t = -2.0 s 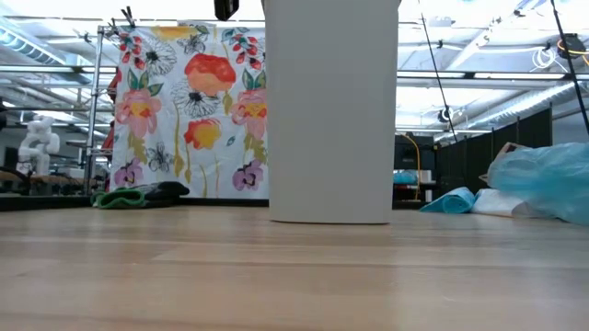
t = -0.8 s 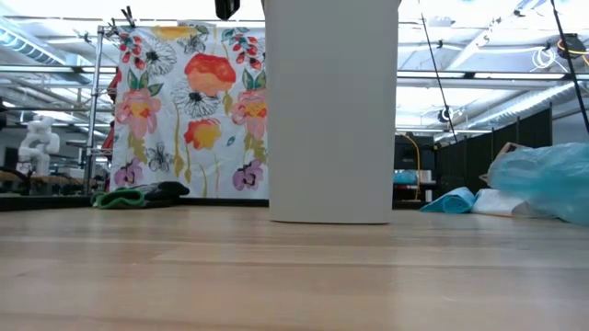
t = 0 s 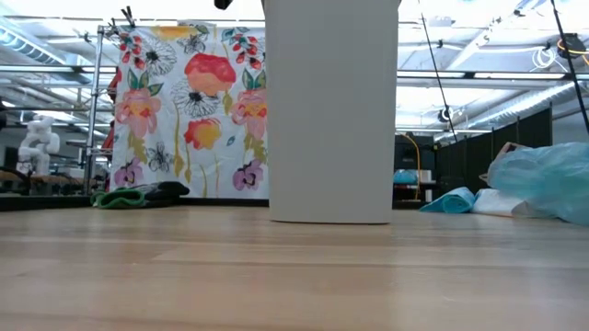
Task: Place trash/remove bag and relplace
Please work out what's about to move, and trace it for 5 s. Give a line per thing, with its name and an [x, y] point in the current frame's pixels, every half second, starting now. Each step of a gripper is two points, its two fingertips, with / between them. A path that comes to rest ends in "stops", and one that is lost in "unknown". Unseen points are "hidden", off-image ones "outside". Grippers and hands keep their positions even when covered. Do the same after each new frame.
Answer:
filled blue trash bag: hidden hidden hidden hidden [480, 13] [420, 103] [400, 147] [406, 163] [410, 168] [411, 163] [412, 162]
robot's left gripper: outside outside outside outside outside outside outside [220, 5]/outside [220, 21]/[224, 12] stops
robot's right gripper: outside outside outside outside outside outside [375, 1]/[375, 1] [385, 120]/[385, 120] [405, 203]/[405, 203] [386, 156]/[390, 158] [411, 112]/[422, 119]

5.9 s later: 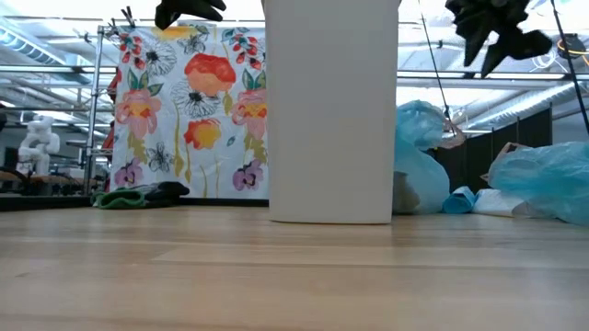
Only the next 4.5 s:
empty blue trash bag: [554, 180] [554, 180] [554, 180] [554, 180] [555, 181] [535, 158] [499, 120] hidden hidden hidden
robot's left gripper: [222, 22]/[226, 13] [215, 31]/[218, 22] [215, 30]/[218, 22] [215, 30]/[218, 21] [214, 28]/[217, 20] [214, 23]/[216, 14] [214, 23]/[217, 14] [223, 38]/[226, 29] [236, 41]/[241, 33] [236, 39]/[239, 29]
robot's right gripper: [463, 68]/[478, 78] [516, 114]/[538, 118] [530, 138]/[567, 141] [528, 145]/[569, 141] [536, 164]/[578, 153] [563, 153]/[565, 153] [461, 53]/[461, 53] outside outside outside

